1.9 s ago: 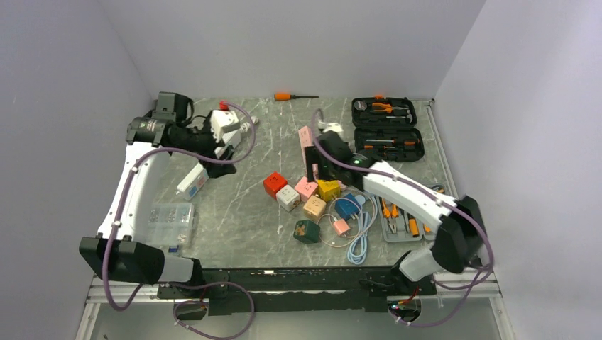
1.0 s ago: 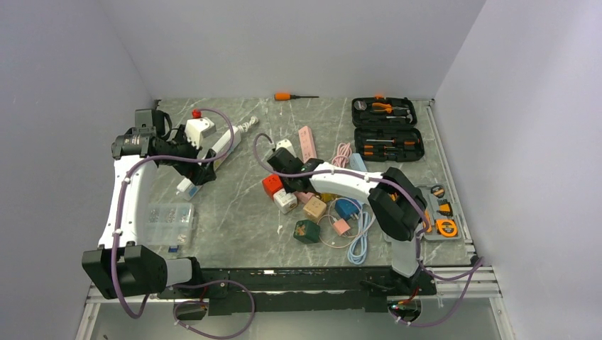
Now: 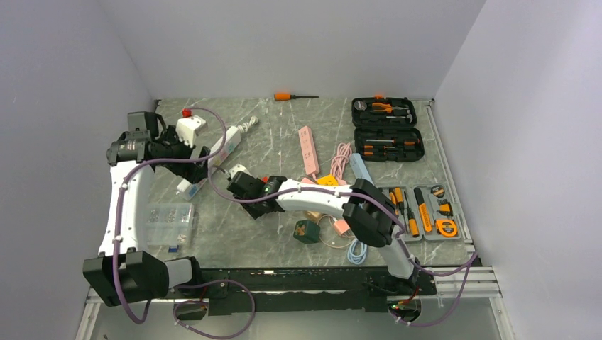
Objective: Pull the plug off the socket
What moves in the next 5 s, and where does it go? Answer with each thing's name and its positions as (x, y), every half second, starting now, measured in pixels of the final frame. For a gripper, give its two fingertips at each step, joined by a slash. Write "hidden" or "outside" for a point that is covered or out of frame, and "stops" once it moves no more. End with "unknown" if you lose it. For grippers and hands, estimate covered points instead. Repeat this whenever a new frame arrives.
red cube socket: (262, 187) hidden (266, 193) (268, 201) (267, 206) (266, 209) (266, 210) (267, 209) (273, 200) (263, 166) (260, 176)
white cube plug: hidden (249, 203) (250, 202) (250, 202) (250, 200) (250, 201) (249, 201) (250, 200) (258, 192) (247, 158) (244, 169)
robot's left gripper: (187, 159)/(209, 174) (175, 155)/(198, 167) (182, 162)/(203, 173) (186, 164)/(206, 176) (187, 166)/(207, 180) (189, 167)/(208, 180) (192, 169)/(210, 183) (193, 169)/(211, 185) (194, 163)/(209, 187) (217, 160)/(222, 192) (228, 166)/(231, 194)
robot's right gripper: (255, 211)/(261, 205) (262, 176)/(271, 171) (256, 180)/(263, 176) (272, 192)/(280, 187) (270, 200)/(290, 185) (259, 217)/(273, 195) (260, 223)/(272, 202) (263, 220)/(271, 205) (273, 210)/(281, 198) (261, 179)/(270, 168) (260, 188)/(269, 178)

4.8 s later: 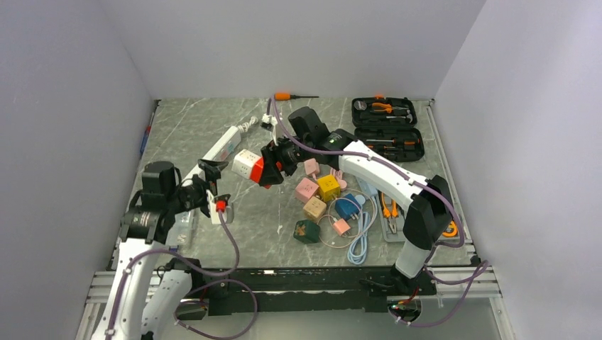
red cube socket: (262, 171) (257, 187) (255, 191) (253, 195) (254, 198) (261, 199) (276, 207) (290, 215) (283, 203) (291, 207) (294, 207)
white cube plug: (245, 163) (240, 181) (237, 185) (235, 189) (236, 191) (245, 190) (250, 189) hidden hidden hidden hidden
robot's left gripper: (228, 163)/(230, 193) (234, 167)/(234, 194) (244, 176)/(240, 200) (243, 182)/(240, 198) (247, 186)/(242, 201) (253, 186)/(248, 198) (243, 176)/(236, 189) (231, 183)/(224, 197) (240, 203)/(230, 217) (253, 212)/(242, 226) (263, 219)/(252, 232)
robot's right gripper: (260, 183)/(268, 173) (256, 199)/(264, 188) (250, 207)/(257, 195) (251, 209)/(257, 197) (255, 213)/(261, 202) (262, 214)/(269, 202) (284, 227)/(293, 215) (292, 225)/(303, 214) (279, 209)/(292, 199) (288, 214)/(302, 204) (291, 193)/(315, 182)

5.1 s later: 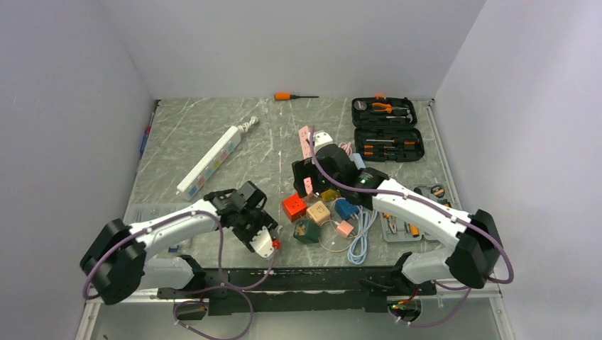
long white power strip: (210, 162) (210, 162) (210, 162) (210, 162) (210, 162) (210, 162) (213, 165) (224, 171) stops
robot's left gripper: (265, 220)/(254, 234) (279, 215)/(269, 230) (278, 200)/(270, 226) (224, 131)/(239, 149) (188, 149)/(210, 155) (192, 164)/(215, 168) (194, 170)/(218, 175) (194, 167)/(219, 173) stops
robot's right gripper: (295, 185)/(320, 175) (311, 188)/(337, 182) (326, 176)/(352, 173) (355, 157)/(383, 160) (377, 162)/(404, 167) (396, 161)/(421, 169) (394, 163)/(419, 172) (388, 170)/(414, 177) (392, 163)/(417, 171) stops

